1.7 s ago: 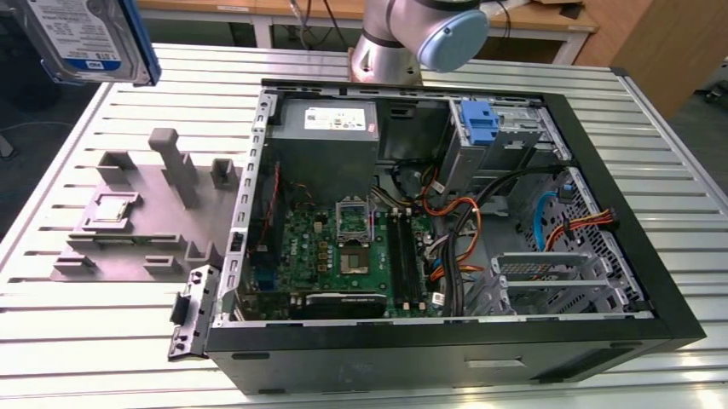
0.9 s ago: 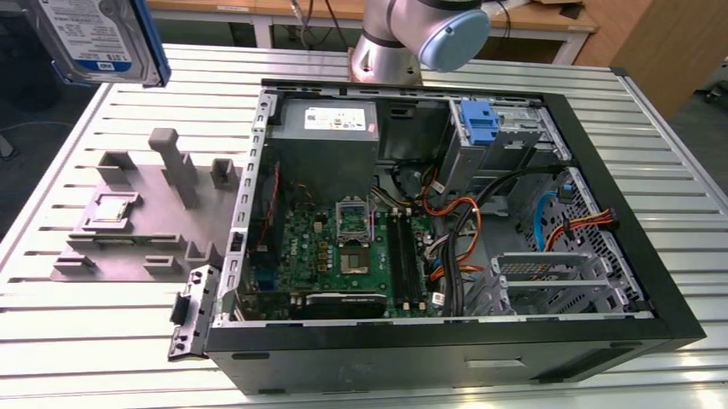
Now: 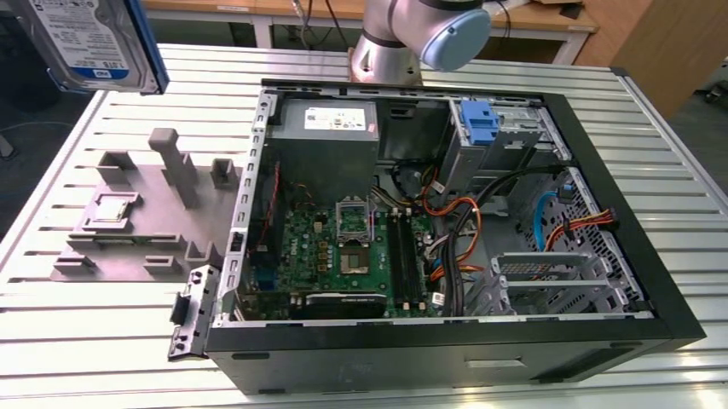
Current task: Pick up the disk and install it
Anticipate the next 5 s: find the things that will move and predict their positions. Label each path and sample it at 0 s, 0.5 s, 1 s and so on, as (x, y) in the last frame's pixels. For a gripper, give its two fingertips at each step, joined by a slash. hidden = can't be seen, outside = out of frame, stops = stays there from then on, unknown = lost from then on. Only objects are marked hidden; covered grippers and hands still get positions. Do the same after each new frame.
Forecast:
hard disk in blue caddy: (90, 28) (100, 31) (109, 32) (119, 33) (127, 35) (136, 36) (144, 37) (152, 39) (153, 41) stops

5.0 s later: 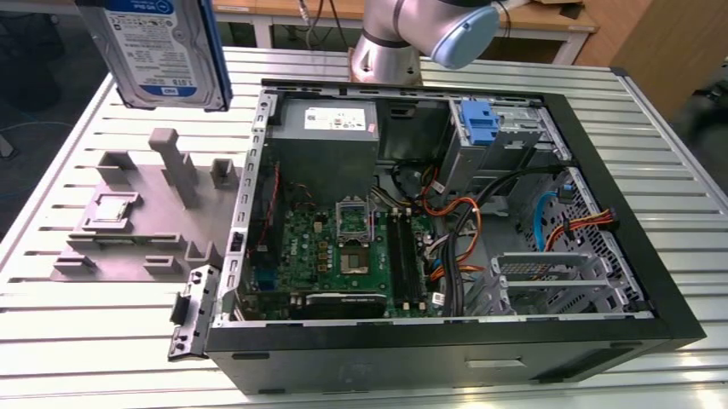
hard disk in blue caddy: (157, 45) (168, 47) (180, 48) (192, 49) (199, 49) (204, 50) (209, 51) (216, 51) (223, 51) stops
black robot gripper: (91, 6)/(105, 0) (104, 8)/(117, 0) (119, 10)/(131, 0) (134, 11)/(145, 0) (141, 12)/(152, 0) (147, 13)/(158, 0) (152, 13)/(163, 1) (160, 14)/(170, 2) (168, 15)/(178, 2) stops

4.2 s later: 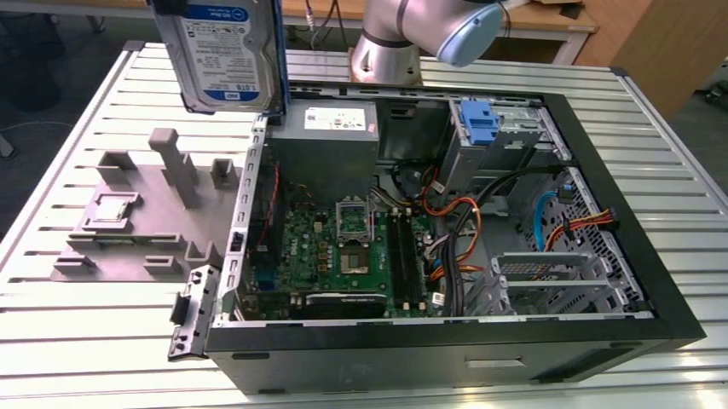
hard disk in blue caddy: (225, 51) (225, 54) (224, 56) (223, 59) (230, 61) (243, 62) (255, 63) (267, 63) (274, 65) (279, 67) (284, 69)
black robot gripper: (171, 15)/(181, 2) (170, 17)/(180, 5) (169, 20)/(179, 7) (168, 23)/(178, 9) (176, 25)/(186, 11) (191, 26)/(199, 13) (205, 28)/(213, 14) (220, 29)/(227, 16) (228, 32)/(234, 18) (233, 34)/(239, 20) (239, 37)/(245, 22)

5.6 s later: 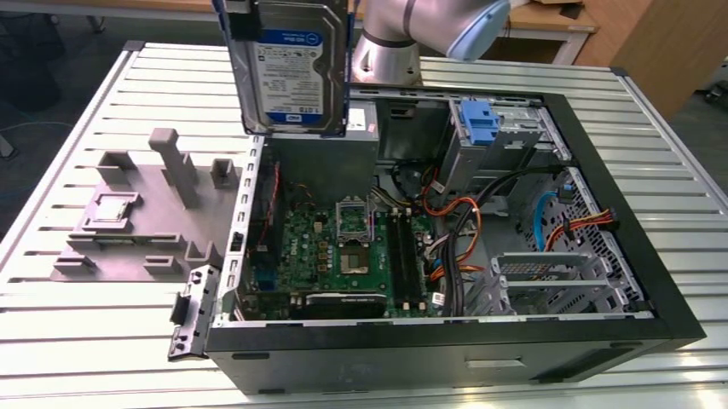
hard disk in blue caddy: (290, 72) (298, 72) (306, 73) (321, 74) (332, 74) (343, 75) (357, 76) (373, 77) (381, 78) (387, 78) (387, 79)
black robot gripper: (246, 40)/(251, 25) (255, 41)/(260, 27) (263, 42)/(268, 27) (281, 43)/(285, 28) (292, 43)/(296, 28) (304, 45)/(306, 30) (319, 46)/(321, 32) (338, 48)/(339, 33) (346, 49)/(347, 34) (353, 50)/(353, 35) (353, 51)/(353, 37)

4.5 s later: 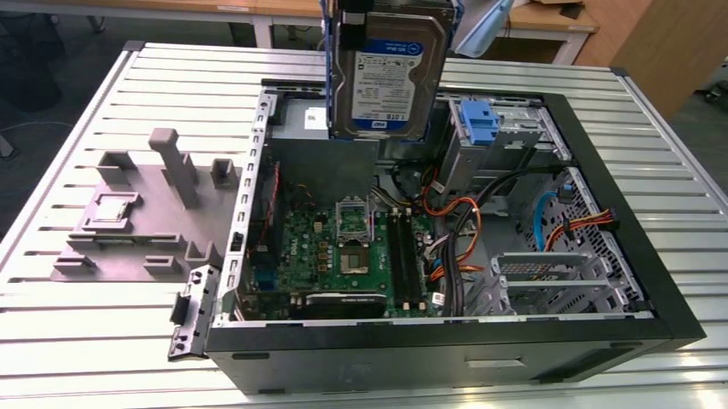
hard disk in blue caddy: (387, 78) (387, 79) (387, 80) (388, 83) (388, 91) (392, 100) (396, 108) (420, 111) (439, 111) (451, 114) (457, 120)
black robot gripper: (353, 50)/(353, 35) (353, 51)/(353, 37) (353, 53)/(353, 38) (353, 56)/(353, 41) (354, 64)/(354, 48) (356, 73)/(356, 57) (359, 81)/(359, 65) (386, 84)/(384, 68) (409, 85)/(407, 69) (422, 89)/(418, 73) (429, 95)/(425, 78)

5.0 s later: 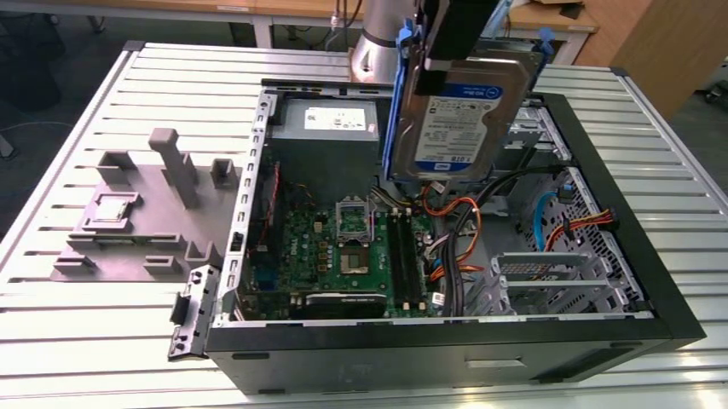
hard disk in blue caddy: (457, 120) (459, 123) (461, 124) (463, 125) (471, 126) (475, 131) (478, 136) (480, 141) (483, 149) (487, 159) (498, 165)
black robot gripper: (429, 95)/(425, 78) (431, 98)/(428, 81) (433, 100)/(429, 83) (435, 100)/(431, 83) (443, 102)/(439, 85) (448, 107)/(443, 90) (451, 113)/(446, 95) (452, 118)/(447, 100) (455, 125)/(450, 107) (460, 137)/(454, 118) (471, 145)/(465, 125)

